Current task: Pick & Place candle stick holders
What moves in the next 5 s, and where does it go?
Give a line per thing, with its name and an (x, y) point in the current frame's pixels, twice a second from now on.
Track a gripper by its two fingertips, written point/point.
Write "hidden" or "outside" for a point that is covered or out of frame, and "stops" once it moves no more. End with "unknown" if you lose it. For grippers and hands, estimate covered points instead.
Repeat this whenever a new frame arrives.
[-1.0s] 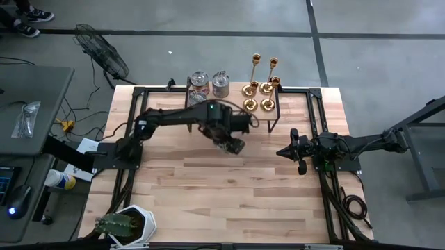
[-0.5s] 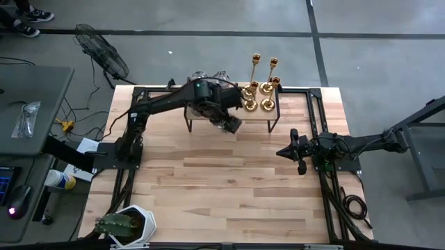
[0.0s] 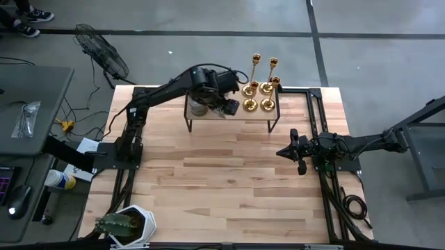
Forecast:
robot's left gripper: (212, 103)/(228, 109) (213, 102)/(229, 107) (212, 103)/(229, 108) (214, 100)/(230, 105) (213, 99)/(230, 105) (214, 96)/(231, 103) (211, 89)/(228, 96) (226, 104)/(237, 112) (240, 112)/(240, 112) (234, 106)/(234, 106) (225, 106)/(225, 106)

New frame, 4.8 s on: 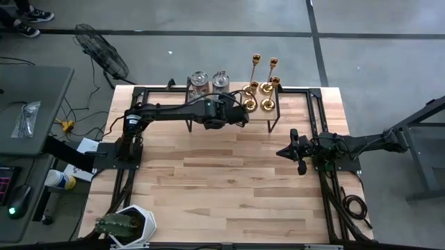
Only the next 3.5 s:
robot's left gripper: (229, 106)/(229, 106) (226, 106)/(226, 106) (231, 115)/(231, 115) (234, 138)/(234, 138) (203, 121)/(203, 121) (189, 134)/(189, 134) (181, 152)/(181, 152) (179, 156)/(179, 156)

